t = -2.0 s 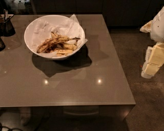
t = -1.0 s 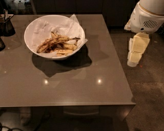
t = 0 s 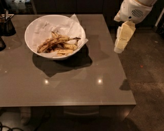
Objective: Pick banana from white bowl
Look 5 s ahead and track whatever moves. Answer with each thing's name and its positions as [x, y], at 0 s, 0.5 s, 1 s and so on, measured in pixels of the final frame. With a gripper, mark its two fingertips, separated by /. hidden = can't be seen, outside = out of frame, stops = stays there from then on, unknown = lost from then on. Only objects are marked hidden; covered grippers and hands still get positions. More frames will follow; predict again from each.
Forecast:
robot gripper: [118, 52]/[115, 19] [110, 44]/[107, 12] [106, 42]/[105, 10] [95, 36]/[94, 3] [89, 33]/[88, 2] [85, 33]/[82, 2] [75, 32]/[70, 2] [74, 31]/[70, 2] [70, 32]/[67, 4] [69, 35]/[68, 7] [67, 39]/[68, 12]

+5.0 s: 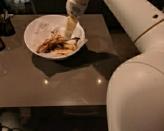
overripe spotted banana: [55, 42] [55, 42] [55, 42] [55, 42] [55, 42] [55, 42] [55, 42] [55, 42] [55, 42] [54, 41] [53, 38]
robot gripper: [67, 39]/[68, 12] [66, 40]/[67, 14] [65, 41]/[65, 16] [63, 44]/[64, 19] [62, 46]/[63, 21] [61, 47]/[62, 23] [60, 49]/[61, 26] [60, 48]/[61, 31] [60, 45]/[61, 37] [60, 43]/[61, 37] [60, 40]/[60, 33]

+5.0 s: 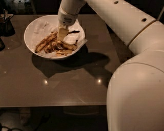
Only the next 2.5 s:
overripe spotted banana: [53, 38] [53, 35] [52, 35] [50, 34] [48, 35] [47, 36]
robot gripper: [60, 40]/[60, 33] [60, 36]/[60, 29] [58, 36]/[59, 29] [57, 36]/[57, 28] [56, 37]/[56, 28] [55, 37]/[56, 29]

